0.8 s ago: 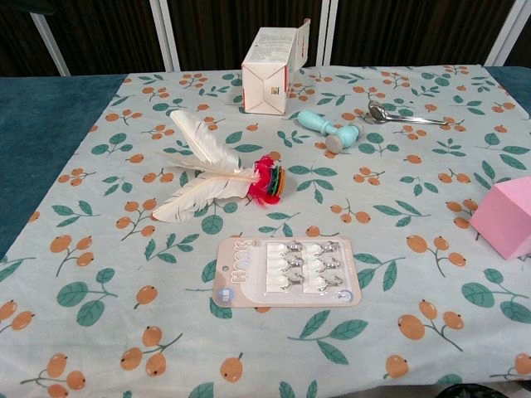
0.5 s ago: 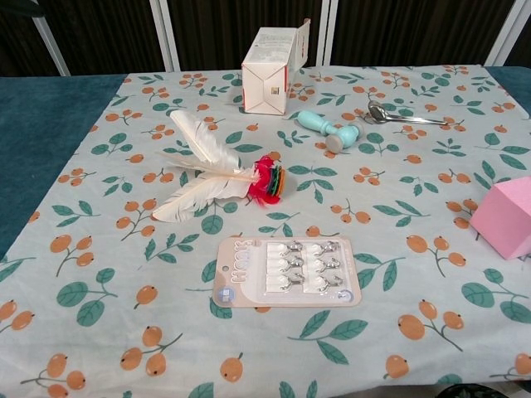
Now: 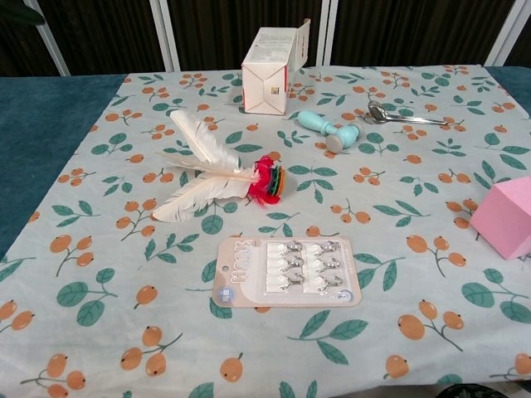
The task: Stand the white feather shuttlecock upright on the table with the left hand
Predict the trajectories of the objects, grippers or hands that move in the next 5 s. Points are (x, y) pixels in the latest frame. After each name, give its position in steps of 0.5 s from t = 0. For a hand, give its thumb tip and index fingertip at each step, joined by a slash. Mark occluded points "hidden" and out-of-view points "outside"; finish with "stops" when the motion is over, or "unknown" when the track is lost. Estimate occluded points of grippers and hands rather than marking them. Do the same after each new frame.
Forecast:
white feather shuttlecock: (220, 172) (220, 172) (220, 172) (220, 172) (220, 172) (220, 172) (220, 172) (220, 172) (220, 172) (207, 161) (192, 132)
left robot hand: (0, 75)/(44, 22) (0, 81)/(50, 27) (0, 104)/(57, 47) (48, 167)/(102, 113) (107, 168)/(147, 129) (160, 172)/(187, 146) (180, 172)/(196, 155) (185, 166)/(193, 156) (180, 163)/(183, 156) (178, 134)/(182, 132) (179, 92)/(183, 93)

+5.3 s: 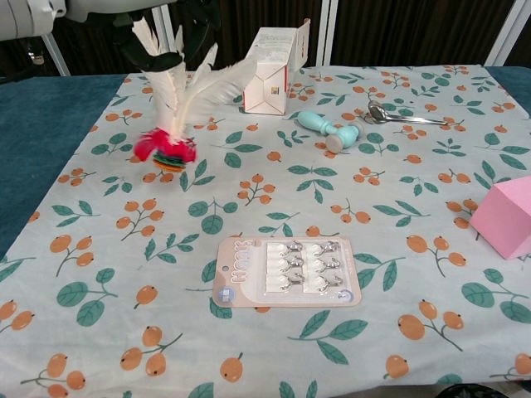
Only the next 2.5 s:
white feather shuttlecock: (181, 102) (214, 100) (230, 122) (247, 139) (271, 140) (272, 139)
left robot hand: (182, 57)/(186, 60) (223, 61)/(229, 66) (232, 85)/(246, 78) (234, 91)/(269, 55) (241, 75)/(286, 12) outside

